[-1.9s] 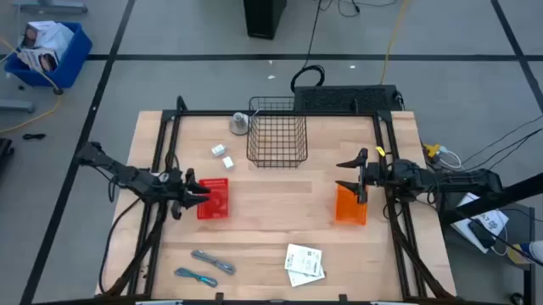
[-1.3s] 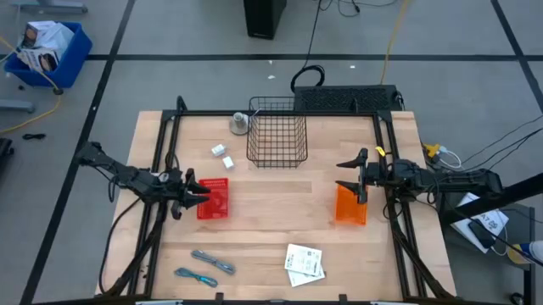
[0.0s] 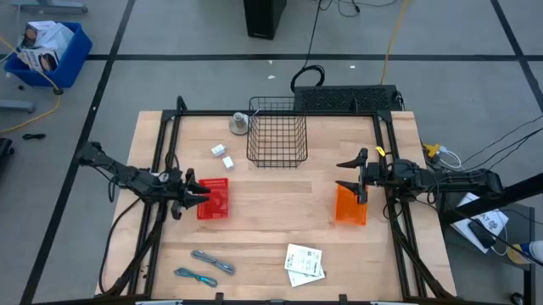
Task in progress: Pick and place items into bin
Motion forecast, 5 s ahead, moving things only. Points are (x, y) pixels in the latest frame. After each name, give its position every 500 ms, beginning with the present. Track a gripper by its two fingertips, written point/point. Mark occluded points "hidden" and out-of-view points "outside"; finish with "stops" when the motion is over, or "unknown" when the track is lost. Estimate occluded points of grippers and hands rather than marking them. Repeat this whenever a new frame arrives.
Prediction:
robot's left gripper: (212, 192)/(210, 199) (212, 184)/(211, 192) (206, 172)/(204, 178) (206, 175)/(204, 182) (217, 184)/(215, 189) (240, 214)/(239, 222) (265, 244)/(265, 252) (275, 254)/(275, 263) (276, 252)/(276, 260) stops
robot's right gripper: (335, 182)/(336, 168) (335, 182)/(336, 167) (336, 176)/(335, 170) (336, 197)/(333, 190) (333, 214)/(328, 205) (315, 251)/(317, 241) (327, 265)/(332, 258) (319, 264)/(325, 258) (317, 260)/(323, 255) stops

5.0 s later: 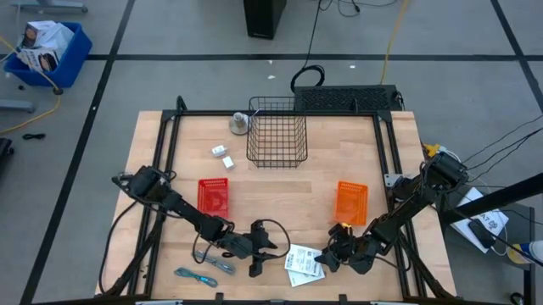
white printed packet: (303, 259) (296, 264) (295, 264) (299, 266) (299, 268) (299, 265) (308, 247) (319, 226) (340, 202) (352, 193) (356, 197)
orange plastic basket: (351, 203) (351, 203) (351, 203) (351, 203) (351, 203) (351, 203) (351, 203) (351, 203) (351, 203) (352, 202) (360, 197)
robot's left gripper: (278, 249)/(278, 258) (278, 252)/(278, 261) (278, 254)/(278, 262) (282, 255)/(282, 262) (284, 256)/(284, 263) stops
robot's right gripper: (315, 262)/(320, 255) (310, 265)/(313, 261) (310, 264)/(313, 260) (310, 266)/(314, 260) (309, 266)/(311, 262) (307, 263)/(308, 261) (319, 243)/(319, 241) (328, 227)/(329, 225) (346, 201)/(347, 199) (362, 187)/(363, 185) (361, 197)/(364, 192)

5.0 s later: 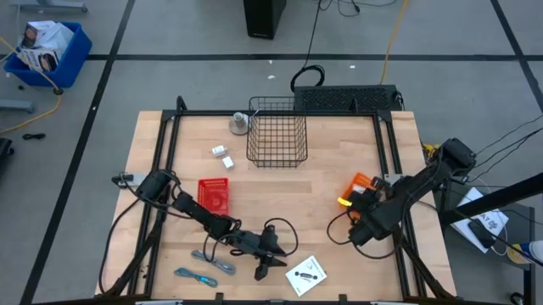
white printed packet: (356, 197) (357, 196) (357, 195) (357, 195) (357, 197) (350, 200) (346, 202) stops
orange plastic basket: (360, 197) (361, 197) (360, 197) (361, 196) (359, 197) (352, 198) (349, 200) stops
robot's left gripper: (288, 257)/(287, 265) (288, 257)/(287, 265) (288, 257)/(287, 265) (288, 257)/(287, 265) (288, 257)/(287, 265) (288, 257)/(287, 265) (288, 257)/(287, 265) (288, 257)/(287, 265) (287, 281)/(284, 290) (290, 277)/(287, 285) (293, 270)/(290, 278)
robot's right gripper: (361, 197)/(364, 192) (352, 206)/(357, 197) (349, 206)/(355, 195) (344, 209)/(349, 199) (342, 214)/(343, 211) (338, 220)/(338, 219) (335, 226)/(337, 217) (326, 237)/(328, 228) (321, 260)/(322, 254) (324, 276)/(326, 271) (325, 293)/(324, 284)

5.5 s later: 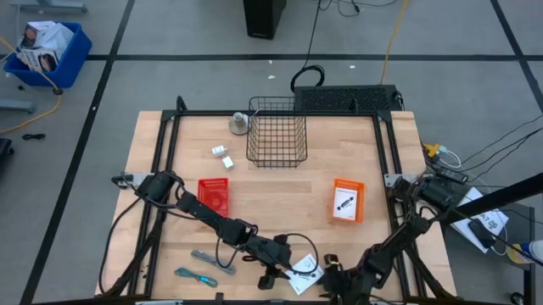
white printed packet: (304, 274) (297, 268) (292, 263) (291, 263) (289, 263) (288, 265) (288, 269) (288, 274) (294, 280) stops
robot's left gripper: (292, 270)/(290, 278) (286, 258)/(285, 267) (282, 255)/(281, 263) (281, 254)/(281, 262) (281, 254)/(281, 262) (281, 256)/(281, 264) (281, 256)/(281, 264) (284, 254)/(283, 262) (284, 251)/(284, 259) (278, 267)/(277, 274) (275, 282)/(275, 283)
robot's right gripper: (320, 296)/(318, 285) (308, 281)/(307, 271) (297, 270)/(297, 260) (294, 267)/(294, 257) (290, 268)/(289, 262) (287, 264)/(287, 262) (286, 262)/(285, 260) (280, 246)/(280, 246) (280, 244)/(280, 244) (303, 270)/(303, 270) (302, 277)/(302, 277)

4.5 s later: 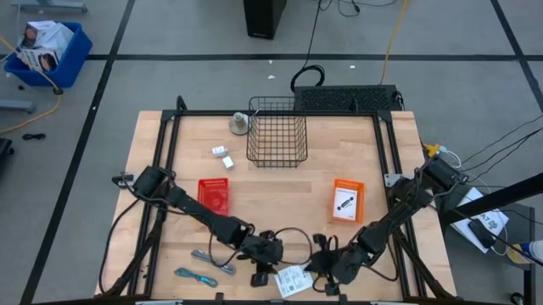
white printed packet: (294, 280) (290, 280) (281, 263) (281, 250) (283, 246) (284, 245) (285, 245) (286, 245) stops
robot's left gripper: (278, 267)/(277, 274) (275, 282)/(275, 283) (272, 266)/(272, 267) (268, 251)/(268, 251) (265, 248)/(265, 249) (268, 247)/(268, 247) (271, 248)/(271, 248) (272, 248)/(272, 248) (270, 249)/(270, 249) (268, 249)/(268, 249) (274, 245)/(274, 245)
robot's right gripper: (303, 270)/(303, 270) (302, 277)/(302, 277) (294, 256)/(294, 256) (293, 248)/(293, 248) (293, 250)/(293, 250) (293, 249)/(293, 249) (292, 253)/(292, 253) (300, 266)/(300, 264) (304, 263)/(307, 257) (305, 250)/(308, 247) (310, 256)/(315, 253)

